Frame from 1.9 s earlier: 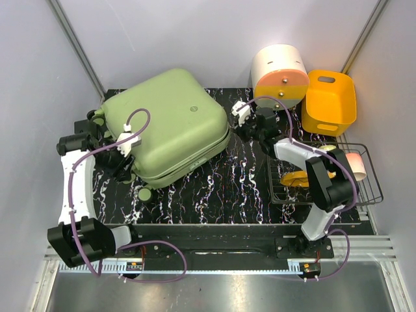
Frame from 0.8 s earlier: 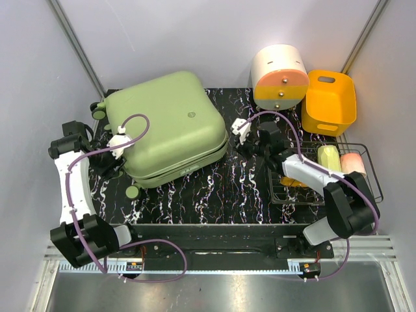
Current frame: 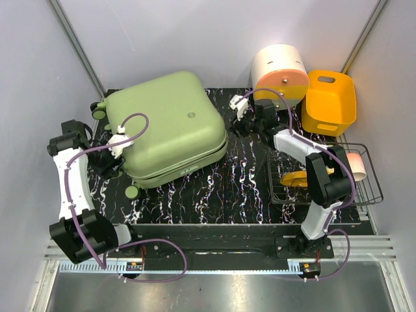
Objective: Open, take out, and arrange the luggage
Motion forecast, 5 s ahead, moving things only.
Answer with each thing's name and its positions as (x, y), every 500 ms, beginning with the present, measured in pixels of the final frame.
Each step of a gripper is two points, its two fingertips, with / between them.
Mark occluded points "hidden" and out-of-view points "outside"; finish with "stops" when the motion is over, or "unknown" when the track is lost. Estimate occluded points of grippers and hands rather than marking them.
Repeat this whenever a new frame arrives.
green hard-shell suitcase: (164, 129) (164, 129) (164, 129) (164, 129) (164, 129) (164, 129) (164, 129) (164, 129) (167, 129) (169, 134) (162, 138)
robot's left gripper: (111, 165)/(117, 175) (111, 165)/(117, 175) (111, 165)/(117, 175) (111, 165)/(117, 175) (111, 165)/(117, 175) (112, 165)/(118, 175) (103, 154)/(119, 168) (97, 124)/(118, 123) (117, 134)/(129, 125) (131, 107)/(145, 107) (120, 94)/(137, 94)
robot's right gripper: (229, 129)/(234, 123) (233, 149)/(238, 133) (228, 149)/(231, 138) (230, 145)/(230, 144) (232, 144)/(232, 144) (230, 130)/(230, 130) (224, 123)/(225, 121) (226, 106)/(237, 97) (221, 126)/(228, 120) (214, 165)/(220, 157) (203, 179)/(210, 165)

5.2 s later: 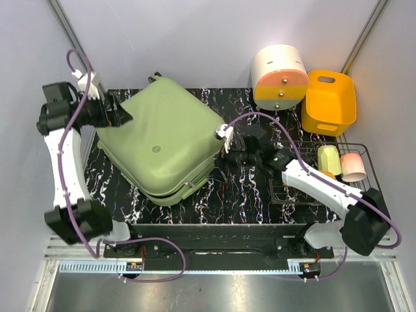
robot's left gripper: (113, 117)/(132, 117) (118, 130)/(137, 131) (118, 128)/(137, 128) (116, 127)/(136, 127) (115, 130)/(134, 128) (108, 130)/(128, 127) (109, 118)/(129, 119) (188, 159)/(198, 180) (201, 179)/(216, 196) (202, 179)/(216, 194) (199, 184)/(200, 185)
robot's right gripper: (207, 175)/(214, 161) (193, 189)/(201, 181) (186, 188)/(193, 182) (187, 184)/(188, 184) (196, 179)/(196, 179) (226, 156)/(226, 156) (232, 145)/(232, 145) (230, 145)/(230, 145) stops

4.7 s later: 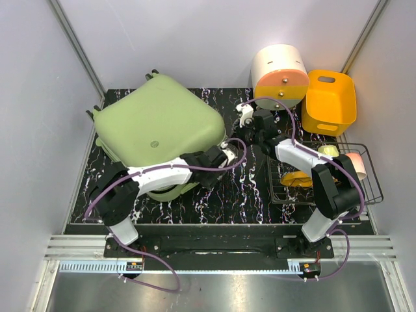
robot's left gripper: (204, 177)/(210, 184) (186, 192)/(186, 194) (179, 197)/(179, 200) (178, 186)/(177, 208) (156, 122)/(170, 145) (96, 89)/(118, 90) (102, 85)/(119, 77) (99, 97)/(113, 92) (82, 119)/(92, 113) (80, 152)/(91, 140) (84, 150)/(107, 138)
robot's right gripper: (229, 141)/(229, 141) (227, 153)/(227, 153) (221, 143)/(221, 143) (220, 139)/(221, 138) (224, 130)/(238, 121) (214, 169)/(222, 159) (210, 179)/(215, 172) (207, 177)/(214, 170) (210, 157)/(220, 150) (215, 120)/(228, 112) (221, 102)/(238, 91)

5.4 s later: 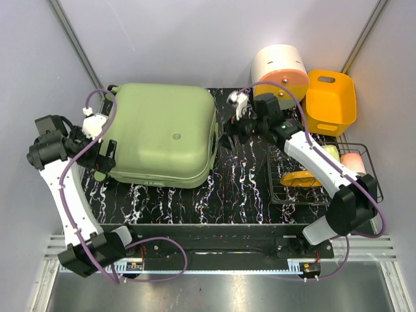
green hard-shell suitcase: (159, 135) (159, 135) (158, 135) (158, 135) (158, 135) (158, 135) (153, 131) (150, 128) (151, 126) (151, 124) (155, 115)
robot's left gripper: (92, 154)/(115, 164) (85, 153)/(93, 174) (81, 148)/(86, 169) (70, 138)/(76, 161) (87, 143)/(91, 161) (85, 141)/(91, 155) (75, 109)/(88, 118) (66, 93)/(80, 98) (69, 91)/(82, 95) (72, 89)/(86, 93) (82, 104)/(105, 122)
robot's right gripper: (216, 145)/(227, 134) (214, 167)/(222, 155) (215, 168)/(222, 155) (216, 170)/(223, 156) (215, 167)/(222, 153) (214, 169)/(221, 153) (201, 169)/(207, 148) (180, 152)/(186, 127) (163, 137)/(162, 121) (167, 96)/(167, 93) (179, 57)/(179, 57)

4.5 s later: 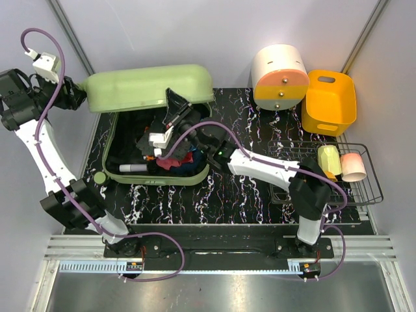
green hard-shell suitcase: (151, 124) (155, 115) (158, 106) (162, 96) (153, 92) (145, 87) (140, 85) stops
robot's left gripper: (73, 88)/(86, 92) (88, 109)/(111, 129) (143, 169)/(149, 190) (149, 176)/(152, 187) (149, 178)/(152, 185) (148, 172)/(152, 176) (137, 163)/(142, 167) (117, 154)/(127, 162) (108, 135)/(128, 149) (125, 146)/(144, 159) (129, 145)/(147, 157)
robot's right gripper: (167, 92)/(167, 90) (179, 54)/(179, 54) (183, 32)/(183, 32) (188, 30)/(189, 28) (195, 31)/(201, 23) (199, 48)/(206, 36) (214, 60)/(227, 42) (226, 72)/(245, 52) (249, 109)/(271, 90) (284, 112)/(306, 107) (300, 69)/(321, 71)

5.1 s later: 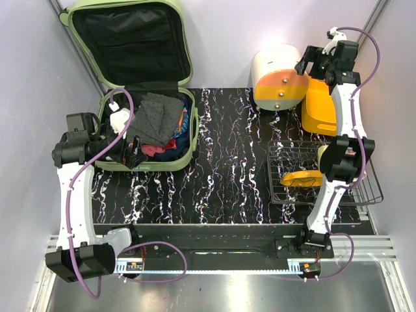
round white box with coloured drawers: (280, 77) (274, 77) (262, 78) (224, 79) stops
yellow-orange plastic basket: (329, 103) (329, 103) (329, 103) (329, 103) (329, 103) (329, 103) (321, 108) (300, 117) (281, 117) stops
robot's left gripper: (129, 145)/(147, 157) (131, 148)/(148, 159) (131, 149)/(148, 159) (131, 147)/(148, 157) (123, 135)/(143, 142) (126, 137)/(145, 143) (130, 142)/(148, 145) (131, 129)/(148, 133) (135, 124)/(149, 136) (153, 132)/(155, 152) (161, 134)/(157, 153)
robot's right gripper: (296, 68)/(315, 71) (289, 66)/(304, 71) (274, 67)/(287, 70) (236, 73)/(248, 73) (274, 81)/(293, 81) (306, 104)/(327, 104) (292, 122)/(303, 124) (267, 141)/(274, 141) (259, 136)/(272, 135) (260, 123)/(274, 120) (257, 121)/(271, 122)

